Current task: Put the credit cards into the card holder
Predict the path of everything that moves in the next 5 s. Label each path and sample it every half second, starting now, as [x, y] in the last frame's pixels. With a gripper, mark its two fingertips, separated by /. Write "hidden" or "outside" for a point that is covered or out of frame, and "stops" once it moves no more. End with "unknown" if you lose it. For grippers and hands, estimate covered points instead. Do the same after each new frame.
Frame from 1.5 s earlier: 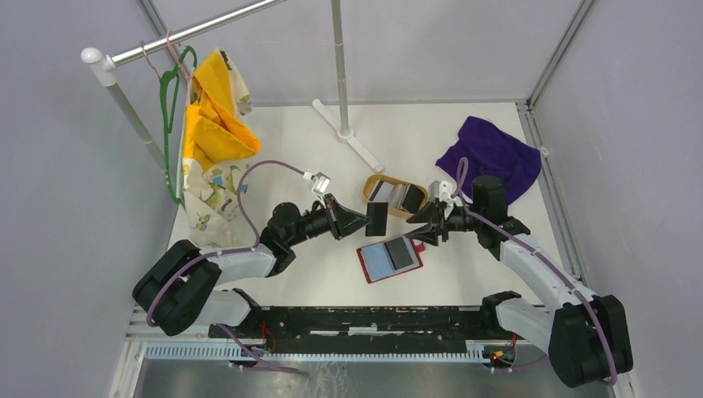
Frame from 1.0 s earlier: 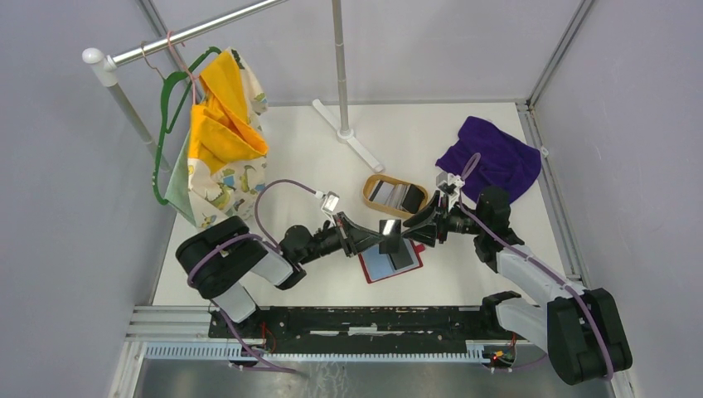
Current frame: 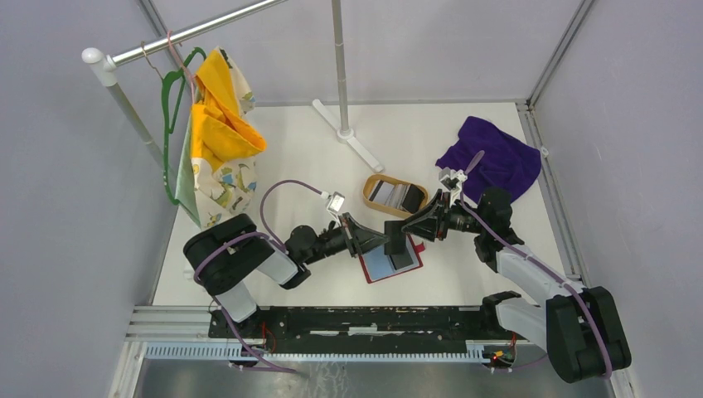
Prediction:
black credit card: [394, 237] [395, 242] [397, 246] [399, 251] [402, 250] [401, 254] [400, 258] [399, 258] [397, 258] hidden hidden
robot's left gripper: [390, 237]/[390, 237] [390, 236]/[391, 237] [343, 212]/[366, 219] [351, 250]/[365, 253] [360, 255]/[374, 258] [365, 247]/[374, 249] [366, 247]/[374, 249] [367, 247]/[375, 249] [363, 250]/[377, 253] [391, 258]/[399, 261] [410, 260]/[416, 263]
robot's right gripper: [402, 228]/[403, 222] [401, 226]/[401, 226] [401, 233]/[401, 233] [404, 238]/[404, 238] [407, 237]/[407, 237] [407, 239]/[407, 239] [405, 246]/[405, 246] [403, 245]/[403, 245] stops

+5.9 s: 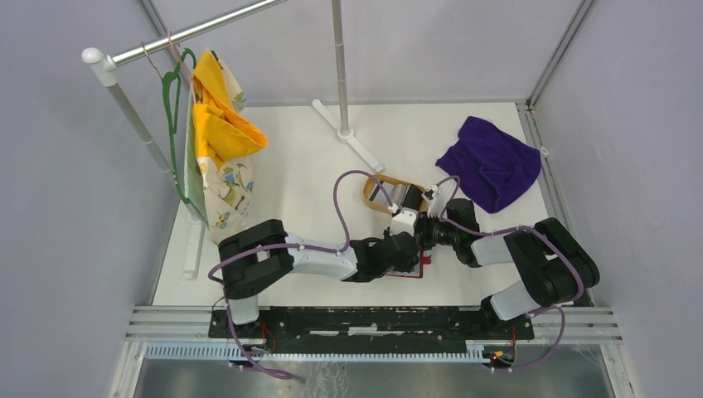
robot's left gripper: [405, 252]/[414, 255] [396, 259]/[404, 262] [404, 259]/[409, 262] [402, 257]/[407, 259] [396, 254]/[403, 257] [391, 258]/[398, 261] [365, 255]/[373, 258] [369, 227]/[374, 228] [388, 229]/[388, 229] [387, 234]/[387, 234] [381, 238]/[381, 238]
robot's right gripper: [395, 242]/[396, 242] [394, 244]/[395, 244] [393, 245]/[394, 245] [393, 245]/[394, 245] [391, 246]/[394, 245] [388, 246]/[392, 245] [385, 248]/[389, 246] stops

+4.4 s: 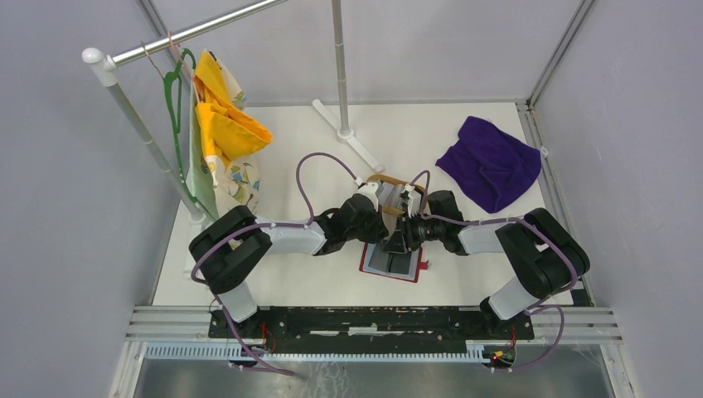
robot's left gripper: [388, 233]/[388, 233] [383, 238]/[383, 238] [379, 229]/[379, 229] [398, 263]/[398, 263] [403, 263]/[403, 263] [393, 256]/[397, 258] [387, 257]/[394, 260] [381, 262]/[396, 272] [352, 238]/[366, 243] [345, 243]/[348, 244] [364, 255]/[365, 255]
robot's right gripper: [383, 248]/[387, 246] [383, 249]/[387, 246] [382, 249]/[387, 246] [382, 249]/[387, 246] [382, 249]/[387, 246] [382, 249]/[387, 246] [382, 249]/[387, 245] [383, 249]/[389, 243] [388, 247]/[394, 238] [392, 254]/[392, 254] [398, 292]/[397, 291]

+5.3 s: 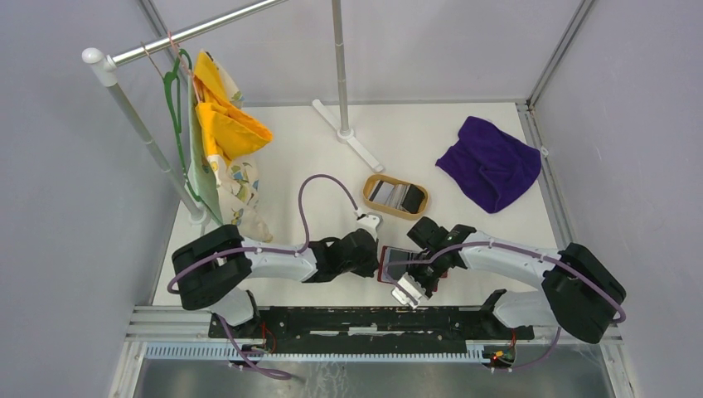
robot's left gripper: [376, 264]/[377, 265] [370, 262]/[374, 264] [382, 262]/[387, 264] [381, 264]/[389, 266] [383, 270]/[390, 272] [380, 269]/[387, 270] [384, 270]/[390, 272] [388, 270]/[394, 272] [386, 268]/[393, 270] [389, 271]/[397, 272] [394, 271]/[402, 273]
robot's right gripper: [405, 291]/[404, 290] [409, 265]/[409, 265] [406, 265]/[406, 265] [406, 265]/[406, 265] [406, 265]/[406, 265] [406, 265]/[406, 264] [406, 265]/[406, 264] [406, 265]/[406, 264] [407, 265]/[406, 264] [406, 266]/[405, 263] [414, 266]/[410, 260]

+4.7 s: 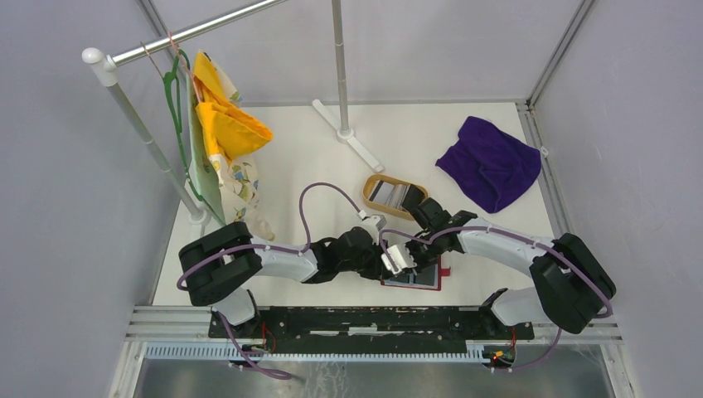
black credit card: [401, 270] [406, 270] [410, 268] [413, 267] [415, 266] [417, 264] [422, 262] hidden hidden hidden [445, 244]
red card holder: [412, 269] [417, 270] [421, 270] [424, 269] [425, 268] [425, 268] [425, 267] [425, 267] [425, 266] [427, 261] [431, 247]
robot's left gripper: [390, 272]/[398, 274] [398, 271]/[406, 273] [405, 271]/[415, 273] [409, 270]/[419, 272] [410, 267]/[421, 269] [414, 264]/[425, 267] [426, 265]/[436, 269] [436, 272]/[446, 277] [394, 230]/[403, 234] [365, 216]/[376, 219] [363, 210]/[375, 213]
robot's right gripper: [408, 268]/[406, 263] [416, 262]/[413, 255] [425, 255]/[423, 248] [426, 261]/[425, 257] [424, 262]/[423, 258] [425, 260]/[424, 256] [440, 240]/[441, 235] [449, 226]/[452, 218] [435, 284]/[433, 280] [427, 274]/[426, 273] [430, 240]/[430, 234]

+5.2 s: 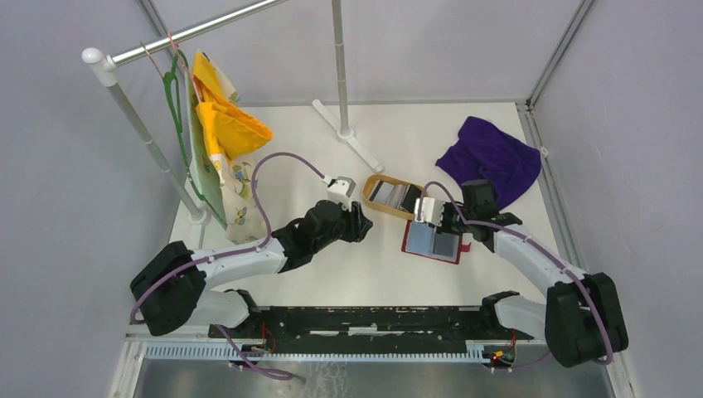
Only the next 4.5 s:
robot's left gripper: [361, 219]/[371, 222] [355, 221]/[366, 225] [349, 230]/[364, 235] [357, 211]/[377, 217] [359, 216]/[377, 220] [361, 210]/[378, 214] [362, 211]/[378, 215] [362, 212]/[378, 217] [369, 214]/[382, 218] [396, 210]/[406, 213]
robot's right gripper: [437, 220]/[437, 217] [433, 222]/[433, 222] [421, 220]/[420, 213] [400, 196]/[418, 177] [400, 185]/[422, 181] [398, 195]/[418, 192] [403, 198]/[419, 196] [406, 197]/[417, 196] stops

